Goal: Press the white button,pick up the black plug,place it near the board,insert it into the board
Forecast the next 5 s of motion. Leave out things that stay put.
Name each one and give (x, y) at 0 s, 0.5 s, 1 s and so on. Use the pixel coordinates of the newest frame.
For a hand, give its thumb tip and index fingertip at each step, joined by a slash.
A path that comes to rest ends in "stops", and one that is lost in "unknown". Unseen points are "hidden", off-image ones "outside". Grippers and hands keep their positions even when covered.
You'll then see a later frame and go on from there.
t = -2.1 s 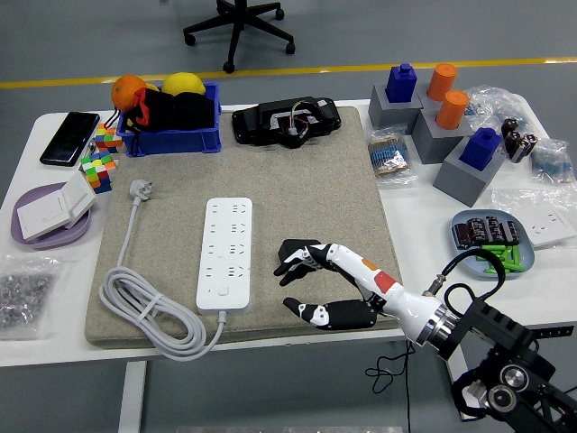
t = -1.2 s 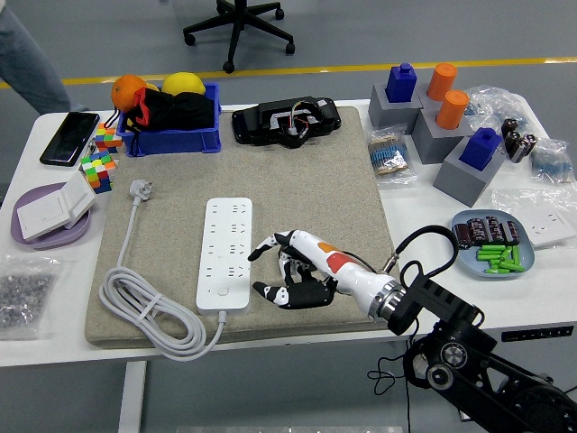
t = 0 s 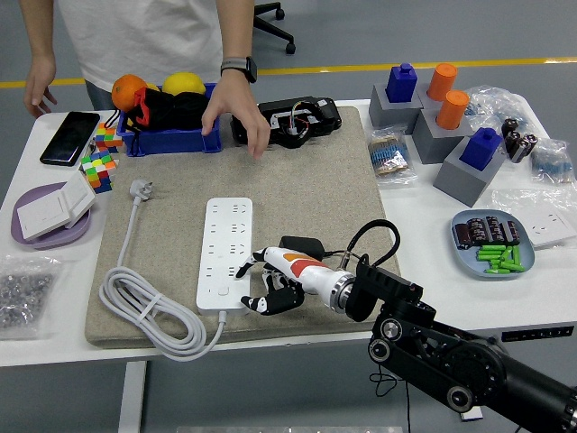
five-fingered robot hand: (243, 300)/(237, 276) (238, 310)/(232, 284) (235, 314)/(227, 289) (236, 315)/(227, 291) (231, 319)/(223, 296) (234, 315)/(226, 293) (234, 315)/(226, 294) (232, 309)/(225, 286) (232, 309)/(225, 286) (235, 313)/(225, 290) (211, 297)/(202, 272)
human hand on the left: (56, 103)/(49, 113) (99, 51)/(87, 64) (117, 47)/(106, 61) (117, 51)/(106, 65) stops
human hand on the right: (205, 133)/(252, 152) (197, 201)/(255, 221) (204, 211)/(255, 224) stops

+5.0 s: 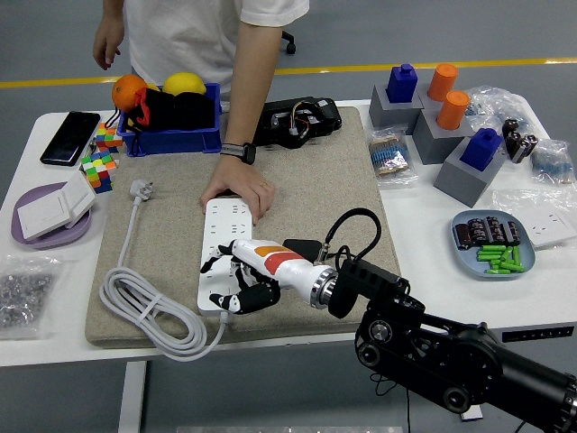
black plug adapter: (302, 254) (302, 254) (302, 254) (302, 254) (302, 254) (302, 256) (303, 262) (300, 262) (267, 250) (253, 260) (260, 261)
five-fingered robot hand: (211, 297)/(202, 272) (234, 257)/(224, 229) (275, 247)/(270, 219) (297, 261)/(298, 233) (294, 272)/(294, 239) (297, 273)/(293, 240) (297, 273)/(294, 244) (295, 273)/(292, 244) (263, 266)/(259, 232) (250, 275)/(242, 242) (259, 276)/(249, 244)
human hand on the left: (120, 53)/(110, 67) (118, 54)/(109, 68) (117, 55)/(107, 68) (116, 54)/(107, 67) (116, 55)/(107, 68) (116, 55)/(107, 68) (116, 55)/(107, 68) (116, 55)/(107, 68) (101, 78)/(91, 87) (80, 110)/(67, 114) (78, 109)/(61, 117)

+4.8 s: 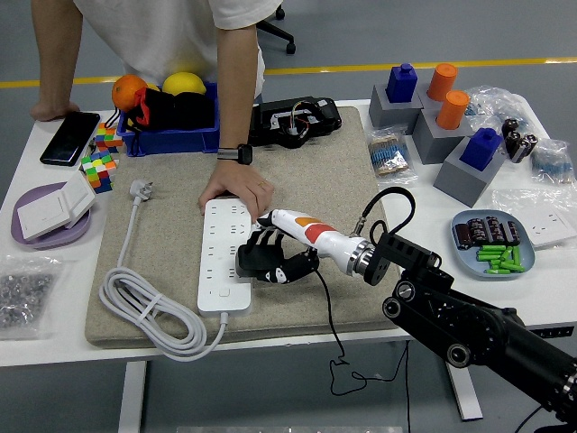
black plug adapter: (261, 261) (260, 261) (255, 263) (254, 260) (253, 264) (256, 264) (253, 266) (251, 266) stops
five-fingered robot hand: (258, 277)/(249, 244) (260, 275)/(250, 244) (255, 278)/(246, 247) (254, 273)/(244, 243) (252, 278)/(243, 247) (255, 278)/(246, 247) (252, 279)/(242, 249) (249, 280)/(238, 250) stops

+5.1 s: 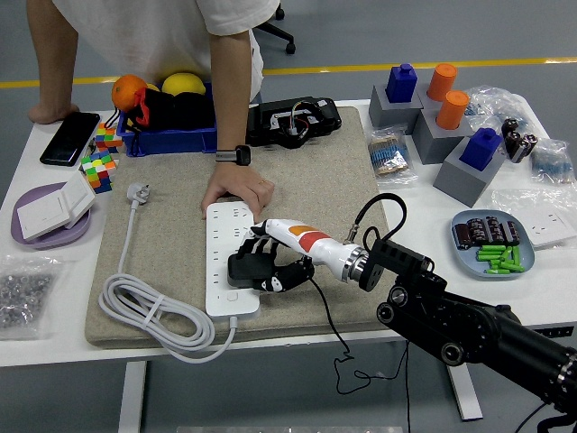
five-fingered robot hand: (252, 285)/(240, 253) (235, 289)/(230, 252) (233, 285)/(224, 234) (236, 247)/(228, 195) (319, 196)/(307, 161) (423, 185)/(406, 145) (489, 174)/(479, 135) (510, 161)/(510, 125) (516, 153)/(518, 124) (518, 141)/(520, 112) (519, 135)/(522, 106)
human hand on the left: (78, 109)/(61, 118) (78, 109)/(61, 118) (72, 105)/(60, 114) (42, 83)/(54, 92) outside outside outside outside outside outside outside
human hand on the right: (204, 218)/(257, 222) (204, 218)/(257, 222) (204, 212)/(258, 215) (203, 182)/(262, 182) outside outside outside outside outside outside outside

